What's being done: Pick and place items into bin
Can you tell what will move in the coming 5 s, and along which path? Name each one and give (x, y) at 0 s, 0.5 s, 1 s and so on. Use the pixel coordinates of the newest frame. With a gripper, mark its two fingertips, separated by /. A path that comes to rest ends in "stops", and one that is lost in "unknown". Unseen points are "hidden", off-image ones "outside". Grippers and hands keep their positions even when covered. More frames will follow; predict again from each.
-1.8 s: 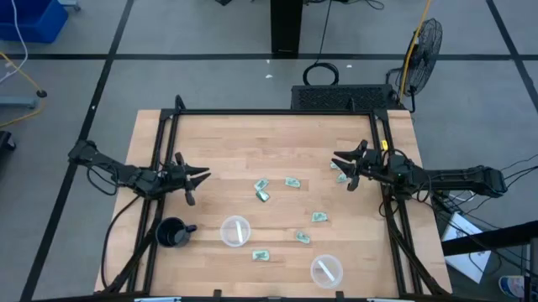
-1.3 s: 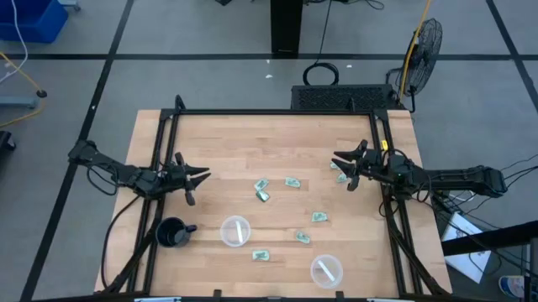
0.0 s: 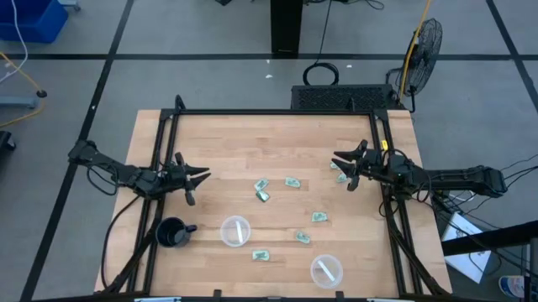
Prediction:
robot's left gripper: (210, 170)/(211, 174) (210, 170)/(211, 174) (210, 170)/(211, 174) (210, 170)/(211, 174) (210, 170)/(211, 174) (210, 170)/(211, 174) (210, 172)/(211, 176) (208, 166)/(209, 171) (205, 158)/(206, 163) (213, 150)/(216, 154) (231, 150)/(233, 154)

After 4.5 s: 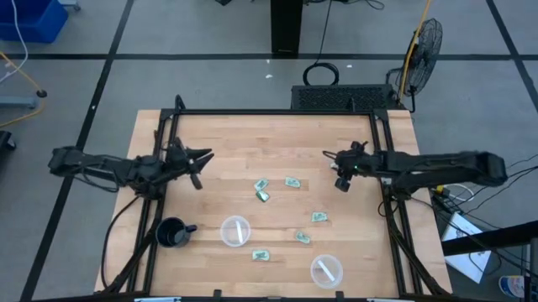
green wrapped candy: (335, 166) (335, 166) (335, 166) (333, 165) (320, 200) (321, 234) (325, 266) hidden (330, 266) stops
robot's left gripper: (213, 150)/(216, 154) (231, 150)/(233, 154) (238, 146)/(241, 150) (237, 138)/(240, 142) (237, 139)/(240, 142) (236, 139)/(239, 143) (234, 145)/(236, 148) (234, 145)/(236, 148) (237, 150)/(239, 153) (246, 169)/(247, 173) (254, 176)/(256, 179)
robot's right gripper: (331, 167)/(334, 161) (332, 170)/(334, 165) (333, 169)/(335, 164) (334, 165)/(334, 165) (318, 200)/(318, 199) (325, 250)/(325, 250) (329, 271)/(329, 271) (329, 271)/(329, 269) (332, 275)/(329, 269) (319, 233)/(319, 226) (322, 209)/(323, 203)

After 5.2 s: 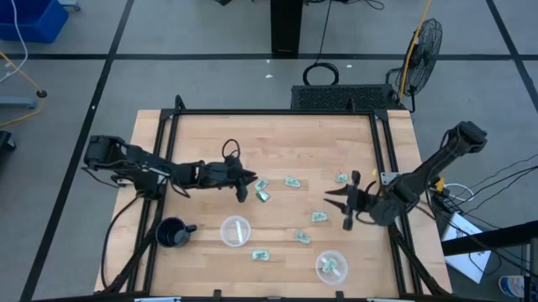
green wrapped candy: (261, 184) (261, 184) (262, 183) (262, 182) (263, 180) (259, 184) (243, 209) (236, 224) (238, 227) (239, 230) (239, 232)
robot's left gripper: (256, 174)/(258, 178) (265, 176)/(266, 180) (262, 175)/(265, 184) (261, 175)/(264, 181) (261, 173)/(262, 175) (265, 169)/(265, 169) (240, 214)/(240, 214) (239, 222)/(239, 223) (240, 223)/(240, 224) (239, 222)/(241, 227) (240, 222)/(242, 230)
robot's right gripper: (324, 198)/(326, 193) (328, 188)/(329, 183) (327, 189)/(328, 184) (327, 190)/(328, 185) (327, 190)/(328, 185) (327, 190)/(328, 185) (327, 190)/(328, 185) (327, 190)/(328, 185) (326, 190)/(327, 185) (323, 192)/(326, 183) (327, 181)/(331, 173)

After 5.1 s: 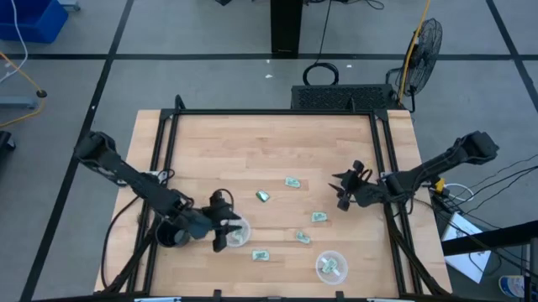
green wrapped candy: (342, 178) (342, 178) hidden hidden hidden hidden hidden (326, 266) (328, 262) stops
robot's left gripper: (241, 218)/(242, 227) (245, 206)/(246, 215) (246, 204)/(247, 214) (246, 204)/(247, 214) (246, 204)/(247, 214) (246, 204)/(247, 214) (246, 204)/(247, 214) (246, 206)/(247, 215) (246, 203)/(248, 212) (253, 188)/(257, 195) (257, 191)/(261, 196)
robot's right gripper: (328, 183)/(332, 176) (334, 185)/(337, 177) (335, 183)/(338, 176) (336, 183)/(339, 177) (337, 180)/(338, 180) (321, 209)/(321, 209) (322, 268)/(322, 268) (328, 267)/(328, 265) (326, 267)/(325, 260) (322, 248)/(321, 240) (318, 228)/(318, 221)

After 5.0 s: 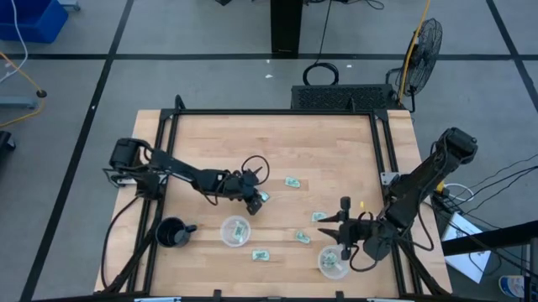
green wrapped candy: (262, 195) (262, 195) (257, 208) (237, 229) stops
robot's left gripper: (257, 191)/(261, 196) (258, 191)/(260, 195) (255, 206)/(255, 207) (233, 225)/(233, 226) (234, 228)/(236, 232) (236, 222)/(238, 227) (247, 211)/(248, 217) (254, 201)/(255, 208) (254, 196)/(256, 204) stops
robot's right gripper: (318, 228)/(318, 221) (318, 226)/(318, 219) (318, 226)/(318, 219) (318, 226)/(318, 219) (318, 226)/(318, 219) (318, 226)/(318, 219) (314, 221)/(314, 214) (303, 198)/(303, 188) (296, 189)/(298, 180) (297, 184)/(297, 181) (297, 185)/(297, 185)

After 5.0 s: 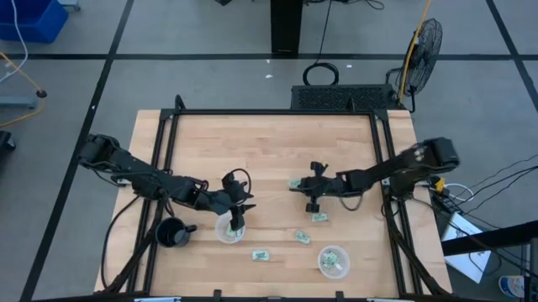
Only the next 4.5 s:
green wrapped candy: (296, 184) (321, 249) (330, 258) stops
robot's left gripper: (254, 196)/(256, 205) (255, 194)/(257, 203) (255, 194)/(258, 202) (259, 197)/(261, 205) (269, 211)/(270, 219) (266, 238)/(263, 247) (269, 247)/(266, 256) (269, 246)/(266, 255) (267, 248)/(267, 249) (248, 223)/(248, 224)
robot's right gripper: (297, 185)/(297, 185) (324, 250)/(324, 250) (333, 263)/(333, 261) (331, 263)/(329, 257) (319, 226)/(319, 220) stops

